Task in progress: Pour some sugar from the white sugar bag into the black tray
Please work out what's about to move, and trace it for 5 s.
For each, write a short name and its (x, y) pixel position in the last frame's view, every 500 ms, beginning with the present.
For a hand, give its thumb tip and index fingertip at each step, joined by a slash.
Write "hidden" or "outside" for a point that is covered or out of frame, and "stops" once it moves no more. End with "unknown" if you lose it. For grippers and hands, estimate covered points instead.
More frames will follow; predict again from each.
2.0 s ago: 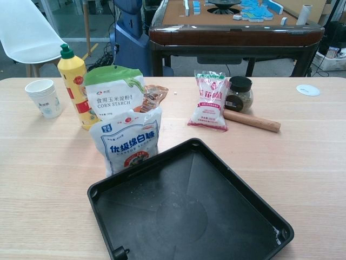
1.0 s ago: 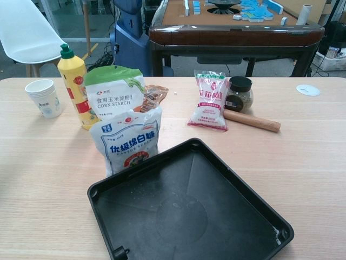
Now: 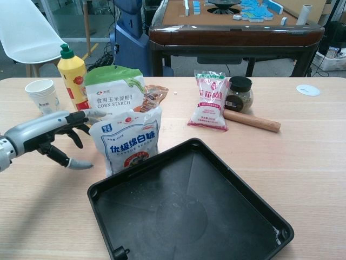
white sugar bag: (129, 142) (129, 142) (129, 142) (131, 140) (127, 129) (118, 116) (122, 127) (122, 150) (113, 152) (101, 151) (98, 154)
five-fingered robot hand: (92, 165)/(105, 113) (116, 164)/(124, 114) (131, 165)/(132, 120) (137, 164)/(136, 122) (132, 149)/(130, 112) (117, 135)/(124, 102) (115, 142)/(134, 114) (111, 153)/(140, 132) (103, 153)/(132, 135) (92, 150)/(121, 136) (90, 152)/(120, 139)

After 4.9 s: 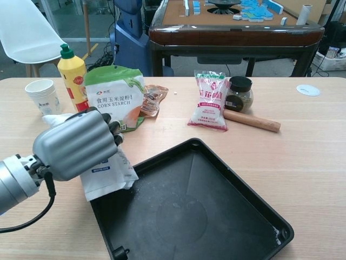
white sugar bag: (94, 155) (115, 148) (113, 125) (109, 118) (105, 120) (107, 126) (108, 135) (111, 142) (113, 146) stops
five-fingered robot hand: (86, 153)/(117, 141) (104, 151)/(132, 134) (110, 142)/(123, 110) (109, 141)/(114, 101) (108, 141)/(114, 102) (109, 146)/(115, 107) (108, 151)/(117, 111) (109, 159)/(120, 116) (110, 166)/(124, 119) (108, 156)/(129, 101) (97, 149)/(122, 87)

